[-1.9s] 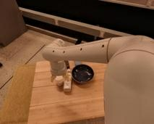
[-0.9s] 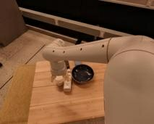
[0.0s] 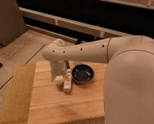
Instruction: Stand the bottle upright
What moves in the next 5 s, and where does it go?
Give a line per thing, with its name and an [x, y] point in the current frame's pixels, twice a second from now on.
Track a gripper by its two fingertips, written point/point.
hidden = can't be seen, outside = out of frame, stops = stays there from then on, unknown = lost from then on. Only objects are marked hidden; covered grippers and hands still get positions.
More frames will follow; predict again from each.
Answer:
robot's right gripper: [53, 82]/[68, 80] [55, 78]/[70, 76] [59, 67]/[73, 65] [61, 65]/[74, 62] [60, 66]/[72, 63] [60, 67]/[72, 64] [62, 68]/[73, 64] [61, 70]/[72, 67] [60, 73]/[71, 70] [58, 75]/[69, 70] [60, 75]/[71, 71]

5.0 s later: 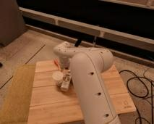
white labelled bottle: [66, 81] [65, 81] [65, 81] [65, 81] [65, 81] [68, 81] [69, 78] [69, 74] [69, 71] [68, 68] [64, 66]
robot's right gripper: [60, 75]/[71, 71] [62, 75]/[73, 72] [63, 76]/[74, 73] [63, 76]/[74, 72] [62, 76]/[73, 73] [65, 74]/[68, 73] [65, 70]/[66, 69] [65, 65]/[66, 65] [64, 62]/[65, 62] [62, 58]/[63, 58] [57, 57]/[58, 57]

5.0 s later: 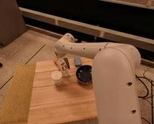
robot's right gripper: [57, 57]/[58, 57] [56, 59]/[56, 58] [53, 57]/[53, 57] [56, 58]/[57, 57] [59, 59]/[59, 59] [60, 59]/[60, 59] [60, 59]/[60, 59] [59, 58]/[59, 57] [59, 57]/[59, 57] [59, 60]/[60, 60] [58, 64]/[61, 59]

